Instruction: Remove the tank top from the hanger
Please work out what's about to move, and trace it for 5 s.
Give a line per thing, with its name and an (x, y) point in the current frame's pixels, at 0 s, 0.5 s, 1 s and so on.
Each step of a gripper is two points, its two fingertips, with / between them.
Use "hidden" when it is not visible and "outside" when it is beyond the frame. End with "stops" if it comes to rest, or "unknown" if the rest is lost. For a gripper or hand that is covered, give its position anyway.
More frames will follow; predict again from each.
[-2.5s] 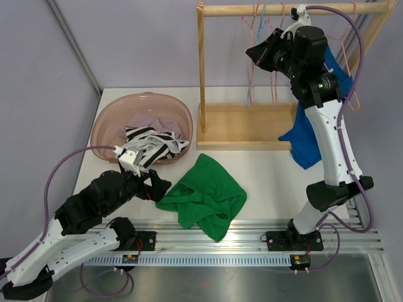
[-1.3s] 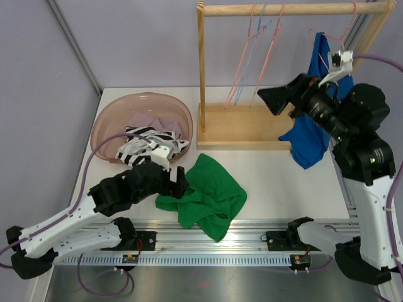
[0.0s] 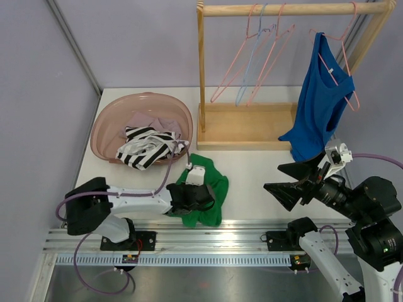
green tank top: (201, 191) (160, 187) (144, 175) (140, 158) (142, 147) (145, 138) stops
robot's left gripper: (194, 198)/(195, 198) (146, 178)/(147, 177) (136, 157)/(137, 156) (128, 130)/(130, 130) (138, 124)/(139, 123) (132, 123)/(153, 115) (111, 148)/(135, 142) (119, 165)/(142, 164) (123, 165)/(145, 167) (125, 165)/(147, 167) (127, 165)/(149, 168)
robot's right gripper: (266, 182)/(279, 165) (266, 182)/(279, 164) (266, 182)/(279, 163) (266, 182)/(279, 163) (265, 182)/(278, 163) (268, 158)/(288, 152) (291, 127)/(318, 130) (302, 77)/(333, 80) (335, 53)/(363, 56) (338, 59)/(339, 59) (335, 54)/(335, 54)

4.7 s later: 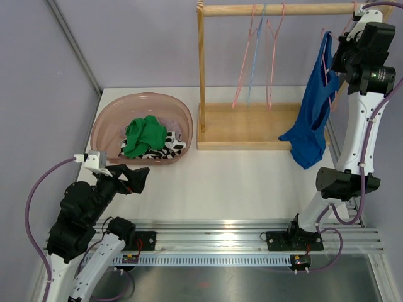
blue tank top: (313, 110) (310, 111) (305, 118) (282, 151) (263, 166) (251, 177) (247, 184) (238, 186) (223, 185) (229, 197) (233, 206)
pink wire hanger: (334, 58) (330, 67) (324, 93) (291, 150) (258, 178) (252, 179) (253, 182) (252, 185) (246, 185) (252, 160) (280, 124)
robot's left gripper: (127, 165)/(148, 167) (127, 165)/(149, 168) (127, 164)/(149, 167) (134, 160)/(156, 162) (150, 161)/(169, 163) (180, 159)/(201, 170) (200, 149)/(219, 160) (193, 146)/(196, 147) (154, 141)/(155, 141) (187, 159)/(187, 159) (213, 194)/(213, 194)
robot's right gripper: (336, 59)/(336, 59) (339, 51)/(339, 51) (327, 93)/(327, 93) (290, 153)/(290, 153) (261, 176)/(261, 176) (257, 178)/(257, 178) (261, 184)/(261, 184) (262, 187)/(262, 187) (261, 191)/(261, 191) (262, 175)/(262, 175) (280, 144)/(280, 144)

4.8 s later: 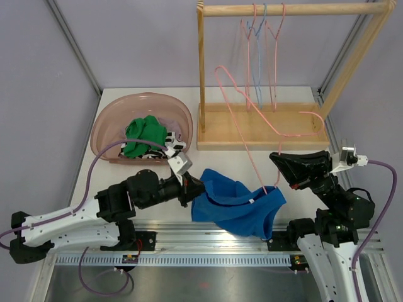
blue tank top: (238, 205) (225, 206) (222, 207) (222, 207) (222, 207) (222, 207) (222, 207) (222, 207) (223, 208) (223, 205) (199, 170)
pink wire hanger: (266, 129) (301, 116) (295, 113) (294, 74) (294, 56) (289, 53) (294, 56) (289, 55) (296, 54) stops
robot's left gripper: (209, 186)/(209, 186) (201, 187)/(201, 187) (174, 177)/(192, 186) (154, 178)/(177, 187) (152, 181)/(175, 189) (164, 176)/(187, 187) (199, 176)/(221, 189) (214, 189)/(233, 204) (217, 203)/(235, 217) (221, 207)/(221, 207) (194, 161)/(195, 161)
robot's right gripper: (272, 152)/(272, 152) (299, 139)/(299, 139) (297, 117)/(297, 117) (293, 78)/(293, 78) (289, 49)/(290, 49) (296, 58)/(324, 62) (294, 115)/(321, 117) (284, 157)/(308, 158) (278, 165)/(300, 163) stops

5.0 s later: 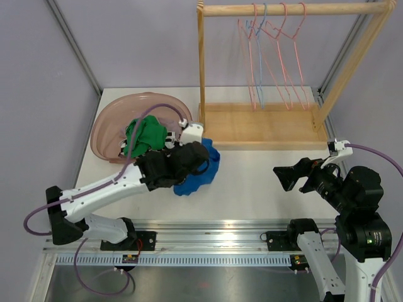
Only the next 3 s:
blue tank top: (197, 167) (148, 116) (170, 119) stops
robot's left gripper: (191, 157)/(192, 157) (146, 100)/(146, 100) (141, 101)/(165, 99) (103, 127)/(131, 121) (85, 162)/(114, 155) (91, 176)/(118, 171) (92, 177)/(119, 172)
robot's right gripper: (276, 167)/(297, 164) (275, 167)/(296, 163) (273, 166)/(294, 161) (282, 151)/(307, 151) (288, 146)/(315, 147) (298, 161)/(326, 161) (295, 160)/(322, 160)

